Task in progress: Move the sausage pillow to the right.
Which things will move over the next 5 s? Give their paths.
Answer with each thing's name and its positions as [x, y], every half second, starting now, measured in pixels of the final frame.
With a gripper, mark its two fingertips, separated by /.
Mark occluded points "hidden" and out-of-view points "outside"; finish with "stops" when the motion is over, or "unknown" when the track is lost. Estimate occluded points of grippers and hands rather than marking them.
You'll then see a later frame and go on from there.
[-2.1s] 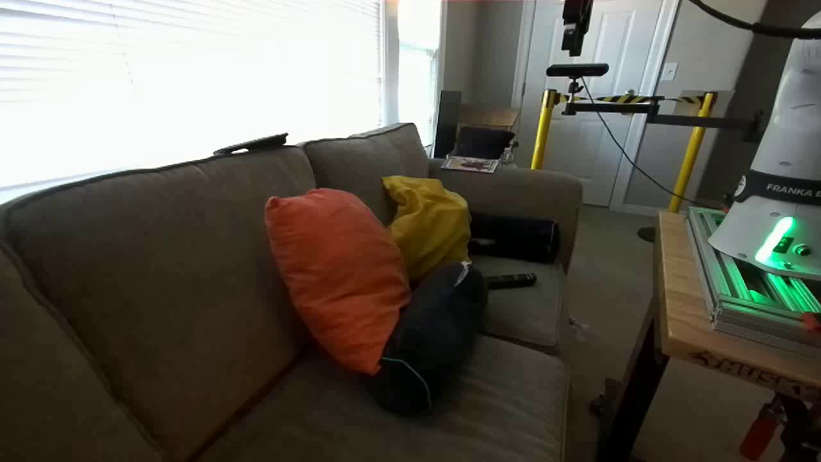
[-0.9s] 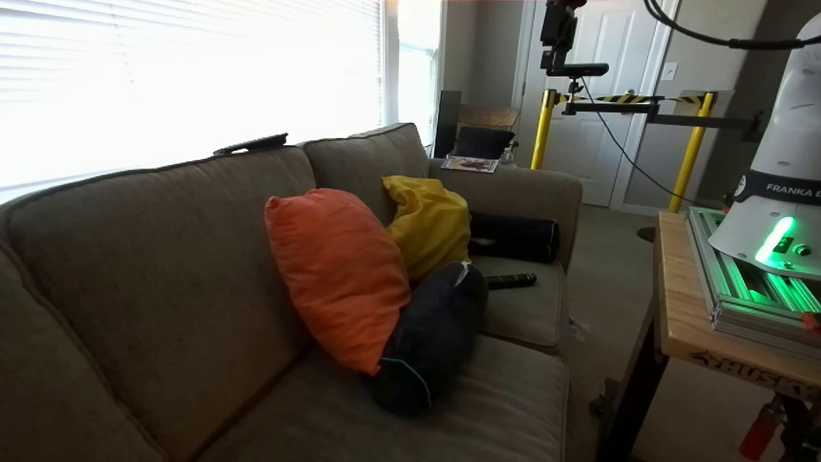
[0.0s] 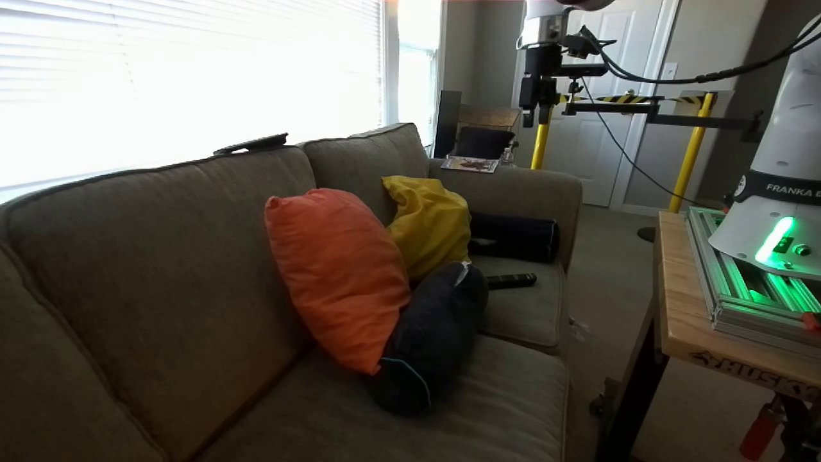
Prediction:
dark sausage pillow: [430, 338] [430, 338] [430, 338] [430, 338] [430, 338] [430, 338] [430, 338] [430, 337] [428, 336] [427, 335] [444, 317]
gripper: [542, 124]/[528, 127] [542, 127]/[528, 131] [529, 163]/[518, 170] [518, 201]/[511, 208] [512, 203]/[506, 210] [489, 233]/[488, 240] [475, 254]/[474, 259] [471, 268]/[469, 272] [467, 278]/[466, 280] [461, 274]/[461, 275] [471, 248]/[471, 249]

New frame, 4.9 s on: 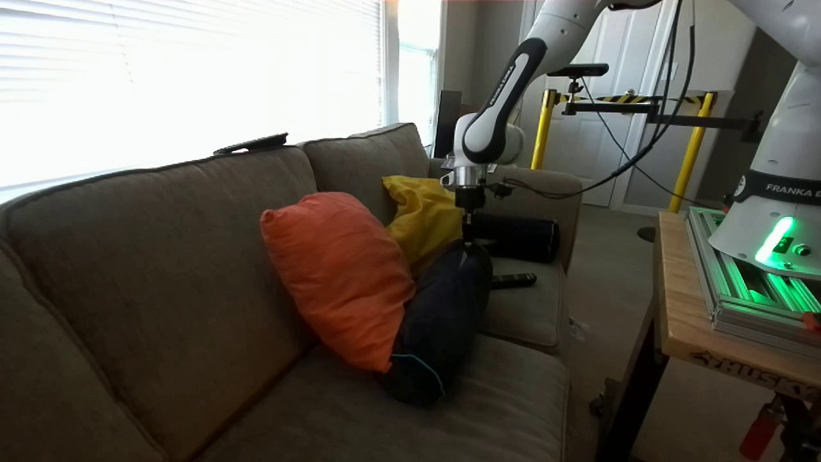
dark sausage pillow: [440, 323] [468, 278] [479, 218] [494, 184] [517, 170] [526, 179] [519, 193] [500, 203] [489, 207] [480, 208] [480, 208]
orange pillow: [341, 277] [351, 299] stops
gripper: [469, 253]/[469, 254] [485, 208]/[486, 209] [497, 151]/[498, 152] [516, 106]/[516, 107] [531, 96]/[531, 98] [532, 117]/[532, 120] [518, 136]/[518, 139] [490, 147]/[488, 155] [465, 149]/[457, 166] [443, 146]/[429, 159] [459, 176]/[450, 186]

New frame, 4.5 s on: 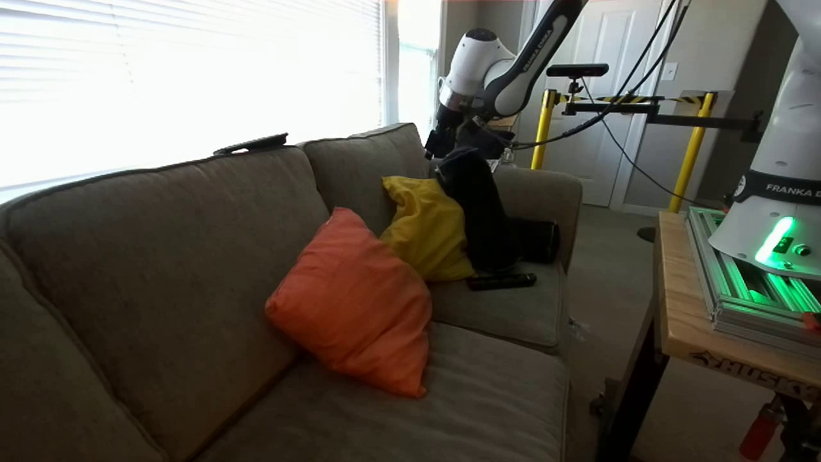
gripper: [442, 146]/[428, 158] [462, 179]/[453, 189] [490, 198]/[488, 211] [492, 223]/[494, 237] [489, 231]/[492, 246] [487, 252]/[491, 266] [485, 263]/[490, 278] [486, 270]/[491, 285] [488, 280]/[491, 288] [484, 277]/[486, 286] [485, 264]/[489, 273]

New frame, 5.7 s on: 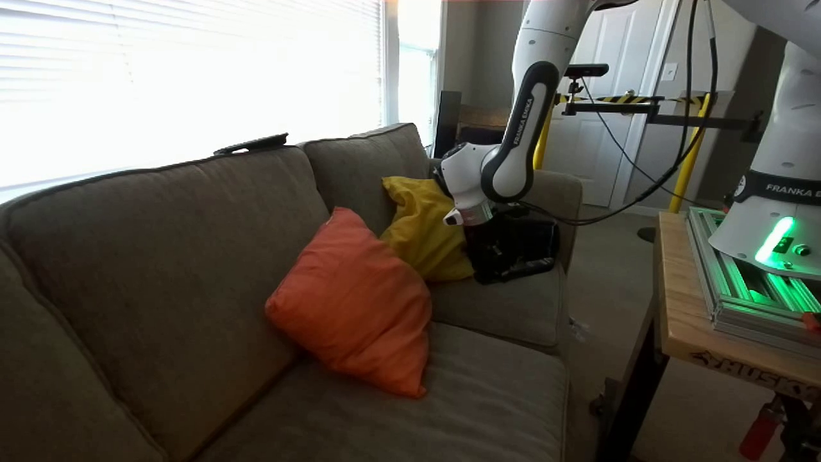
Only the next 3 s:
black remote control: [516, 271] [509, 293] [506, 315] [500, 332] [487, 333] [474, 337] [472, 340]
gripper: [498, 272]/[505, 280] [490, 292]/[500, 301] [490, 314]/[501, 324] [482, 325]/[491, 337] [470, 323]/[477, 336] [458, 313]/[466, 330] [468, 303]/[478, 324]

